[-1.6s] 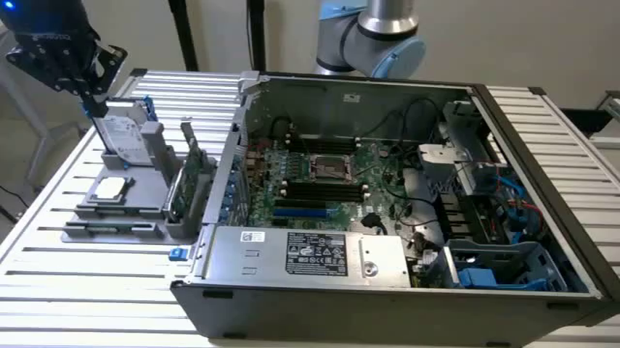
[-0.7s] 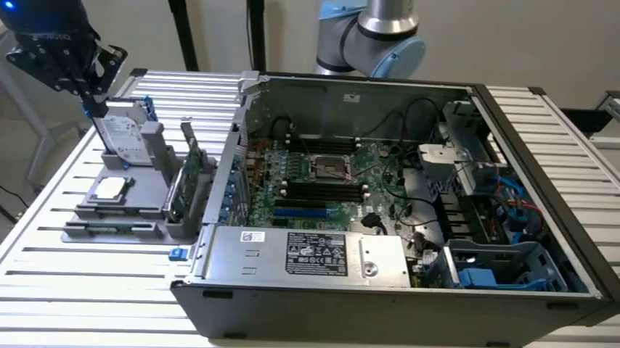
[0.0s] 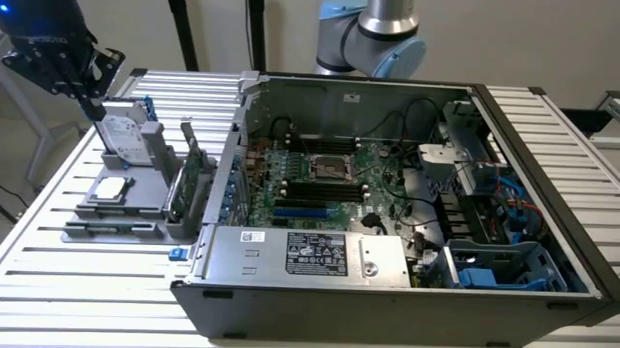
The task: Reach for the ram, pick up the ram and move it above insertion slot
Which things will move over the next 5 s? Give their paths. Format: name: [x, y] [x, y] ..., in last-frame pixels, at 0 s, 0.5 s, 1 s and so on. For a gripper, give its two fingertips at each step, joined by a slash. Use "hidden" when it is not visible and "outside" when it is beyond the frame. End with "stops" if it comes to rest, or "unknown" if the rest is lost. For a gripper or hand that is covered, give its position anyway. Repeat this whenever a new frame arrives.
gripper: [102, 116]/[102, 116] [95, 126]/[94, 126] [86, 138]/[86, 138] [83, 146]/[83, 146] stops

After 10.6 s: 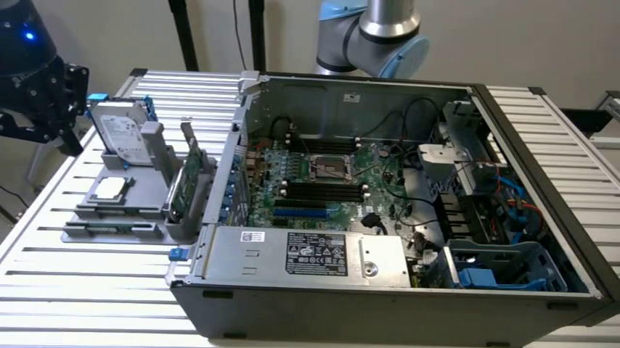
gripper: [75, 153]/[75, 154] [75, 154]/[75, 155] [76, 156]/[76, 156] [77, 157]/[77, 157] [78, 159]/[78, 159] [78, 159]/[78, 159] [82, 157]/[78, 165] [86, 155]/[76, 175] [89, 158]/[77, 183] [90, 166]/[78, 191] [91, 173]/[79, 199]

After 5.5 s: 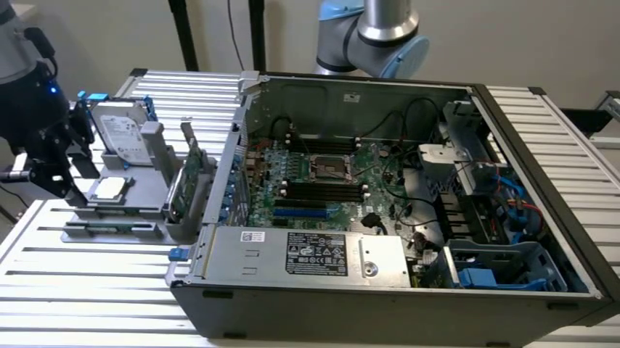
gripper: [93, 179]/[81, 205] [95, 184]/[84, 210] [99, 188]/[88, 213] [103, 191]/[93, 217] [106, 195]/[96, 220] [108, 198]/[98, 224] [111, 202]/[101, 227] [113, 205]/[104, 230] [115, 208]/[106, 233] [118, 210]/[108, 235] [119, 213]/[109, 237]

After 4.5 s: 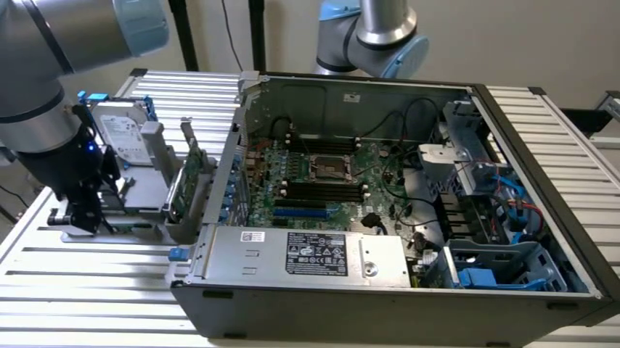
gripper: [118, 210]/[108, 235] [119, 213]/[109, 237] [120, 215]/[110, 240] [121, 217]/[111, 242] [121, 218]/[111, 243] [122, 219]/[112, 242] [121, 224]/[115, 238] [120, 228]/[117, 234] stops

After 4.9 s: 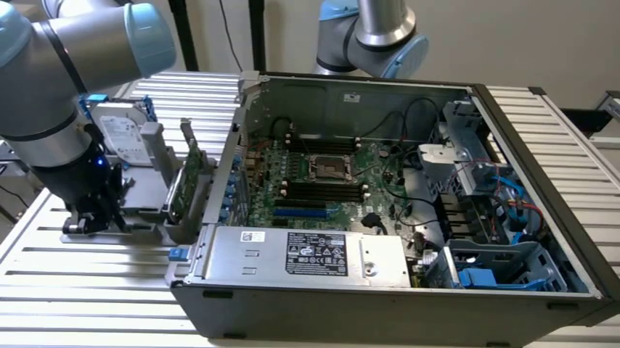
green RAM stick: [111, 227] [107, 222] [101, 214] [94, 208] [98, 198] [102, 187] [106, 177] [114, 165] [121, 152] [130, 141] [141, 132]
gripper: [118, 229]/[118, 231] [116, 226]/[115, 227] [111, 218]/[110, 220] [105, 209]/[105, 211] [102, 200]/[101, 201] [107, 189]/[106, 191] [116, 179]/[115, 180] [127, 167]/[126, 169] [137, 154]/[136, 156] [147, 141]/[146, 143] [159, 132]/[159, 134]

